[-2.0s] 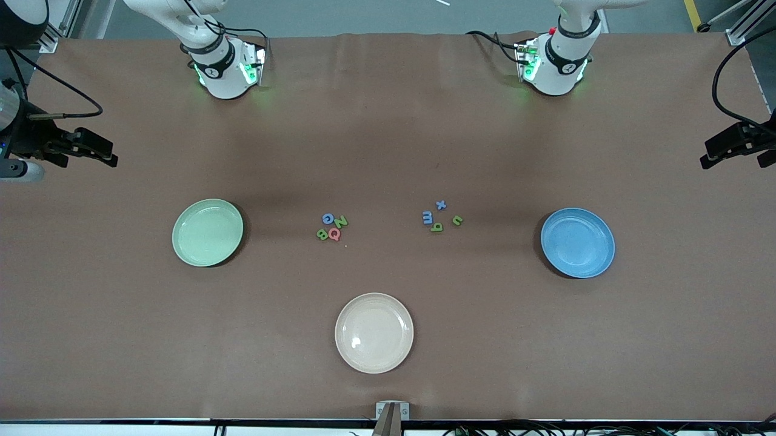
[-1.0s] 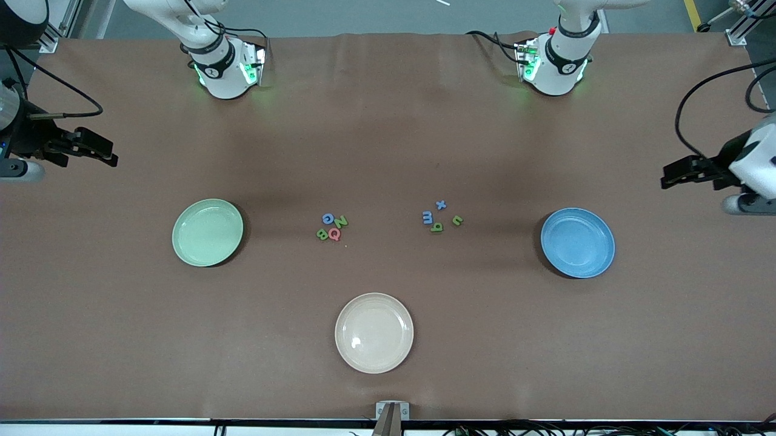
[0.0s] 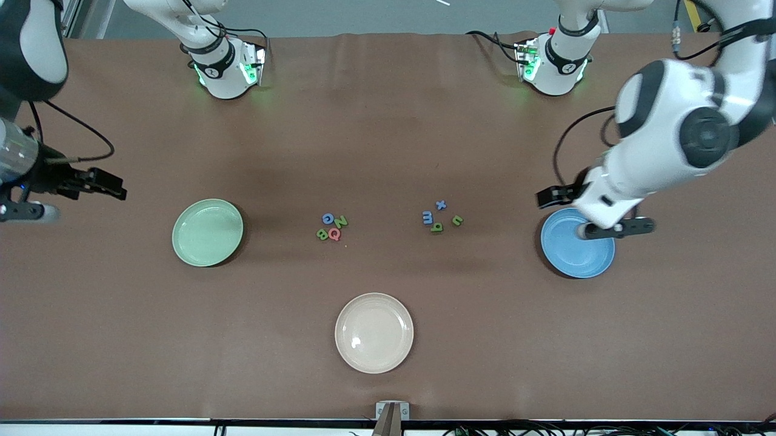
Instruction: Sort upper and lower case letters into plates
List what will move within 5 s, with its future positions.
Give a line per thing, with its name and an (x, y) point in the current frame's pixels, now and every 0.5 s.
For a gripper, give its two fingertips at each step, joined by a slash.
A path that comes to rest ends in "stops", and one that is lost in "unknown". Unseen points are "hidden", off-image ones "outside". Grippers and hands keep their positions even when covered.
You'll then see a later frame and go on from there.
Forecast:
robot's left gripper: (542, 205)/(582, 201) (463, 224)/(496, 219) (452, 226)/(484, 224) (449, 224)/(480, 221) (448, 223)/(478, 220) (450, 224)/(473, 221) (447, 224)/(469, 220) (451, 224)/(463, 222) (452, 225)/(462, 223) (489, 222)/(500, 223) (541, 221)/(553, 223)
robot's right gripper: (81, 196)/(124, 196) (104, 220)/(143, 224) (177, 230)/(211, 242) (217, 238)/(247, 254) (261, 243)/(286, 263) (282, 243)/(304, 264) (291, 238)/(314, 258) (297, 233)/(319, 252) (306, 226)/(328, 244) (308, 225)/(329, 242) (314, 226)/(331, 239)

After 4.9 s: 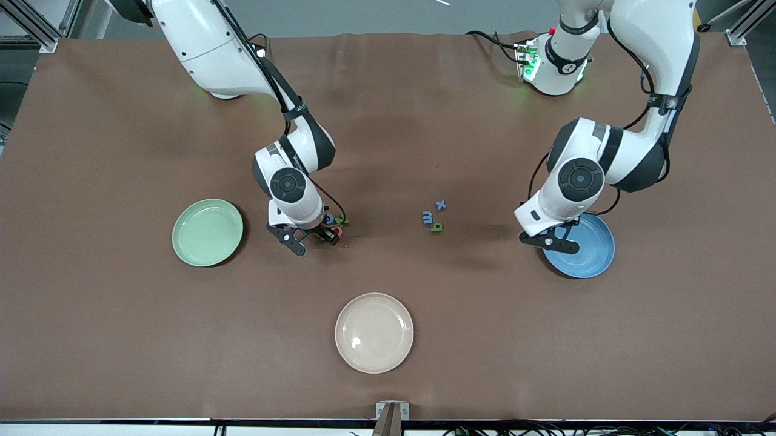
robot's left gripper: (536, 221)/(548, 223) (566, 225)/(577, 228) (583, 230)/(594, 234) (576, 230)/(588, 234) (549, 225)/(582, 238) (500, 226)/(535, 234) (457, 235)/(491, 237) (432, 237)/(462, 236) (426, 237)/(452, 234) stops
robot's right gripper: (313, 224)/(331, 239) (317, 230)/(325, 237) (293, 234)/(303, 240) (244, 230)/(254, 237) (204, 227)/(215, 232) (206, 225)/(216, 230) (212, 216)/(222, 220) (204, 211)/(229, 222) (200, 215)/(227, 226) (237, 209)/(264, 225) (283, 208)/(307, 226)

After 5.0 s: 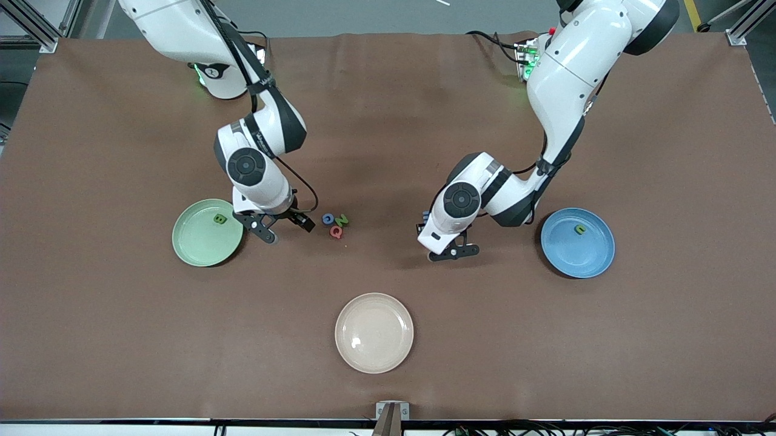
robot's left gripper: (428, 234)/(450, 230) (428, 234)/(449, 230) (427, 233)/(447, 228) (429, 232)/(441, 229) (432, 232)/(443, 230) (484, 230)/(498, 229) (529, 229)/(542, 230) (562, 228)/(574, 231) (560, 229)/(572, 233) (557, 229)/(575, 235) (536, 224)/(568, 233)
robot's right gripper: (283, 208)/(307, 226) (295, 213)/(317, 232) (301, 214)/(322, 233) (313, 210)/(332, 230) (310, 211)/(329, 231) (305, 212)/(324, 232) (311, 214)/(326, 230) (320, 215)/(330, 226) (324, 215)/(331, 224) (296, 221)/(304, 228) (221, 227)/(231, 232)

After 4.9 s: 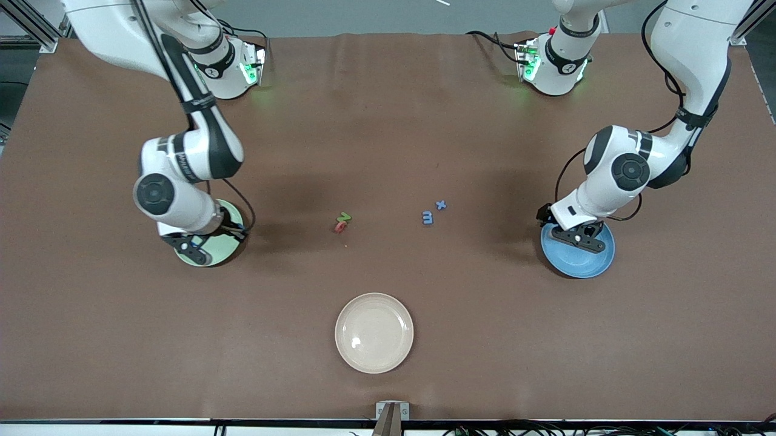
robot's left gripper: (543, 225)/(574, 235) (502, 223)/(535, 224) (445, 221)/(477, 217) (438, 222)/(468, 216) (435, 217)/(464, 210) (428, 211)/(457, 204) (430, 208)/(459, 201) (431, 208)/(457, 202) (434, 208)/(451, 204) (440, 207)/(448, 205) (441, 208)/(450, 206)
robot's right gripper: (232, 227)/(241, 233) (213, 228)/(223, 233) (212, 229)/(222, 233) (217, 229)/(227, 233) (208, 224)/(233, 236) (214, 223)/(240, 236) (254, 216)/(280, 233) (281, 210)/(305, 229) (283, 211)/(307, 231) (288, 211)/(313, 231) (294, 210)/(318, 229)

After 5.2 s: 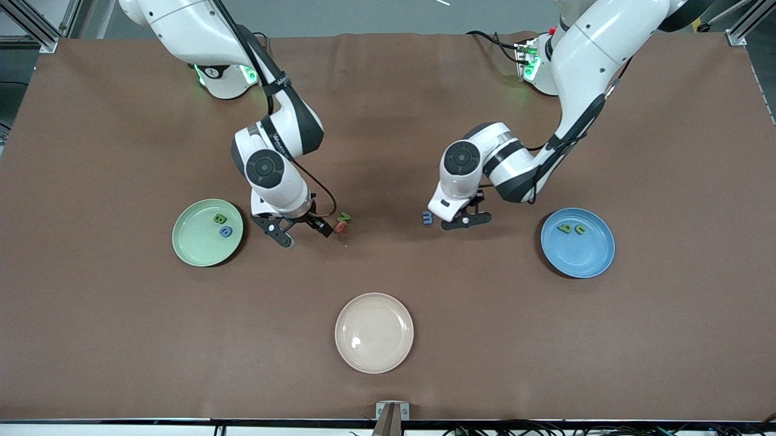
red letter Q: (339, 226) hidden hidden hidden hidden (337, 229) (337, 229) hidden hidden (192, 224) (195, 225)
robot's left gripper: (452, 210)/(461, 209) (506, 212)/(516, 212) (539, 216)/(550, 216) (575, 232)/(586, 233) (585, 248)/(594, 249) (580, 249)/(605, 253) (548, 240)/(583, 243) (475, 227)/(509, 224) (425, 226)/(457, 219) (420, 228)/(450, 222) (415, 226)/(445, 219)
robot's right gripper: (302, 211)/(326, 231) (317, 214)/(341, 232) (326, 218)/(341, 229) (334, 224)/(335, 225) (331, 222)/(339, 228) (329, 217)/(347, 231) (336, 222)/(344, 228) (305, 225)/(315, 231) (242, 222)/(252, 227) (203, 221)/(213, 224) (188, 219)/(198, 222)

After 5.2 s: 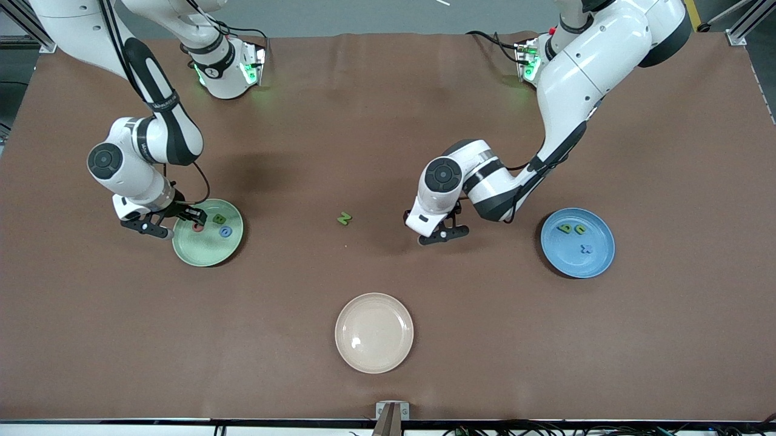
green letter N: (344, 218) (344, 218) (344, 218) (344, 219) (344, 220) (344, 220) (342, 221) (329, 223) (263, 230) (228, 230) (204, 230)
robot's left gripper: (415, 223)/(445, 216) (413, 220)/(438, 214) (414, 219)/(432, 214) (417, 218)/(428, 215) (418, 218)/(427, 216) (431, 228)/(440, 227) (492, 225)/(503, 225) (547, 237)/(558, 238) (556, 243)/(566, 245) (559, 247)/(569, 248) (562, 249)/(571, 251)
robot's right gripper: (186, 218)/(202, 223) (216, 213)/(245, 223) (302, 196)/(331, 208) (323, 205)/(351, 218) (331, 209)/(356, 222) (333, 211)/(354, 222) (339, 214)/(350, 220) (329, 216)/(339, 221) (259, 223)/(270, 227) (218, 223)/(230, 225) (198, 230)/(209, 232)

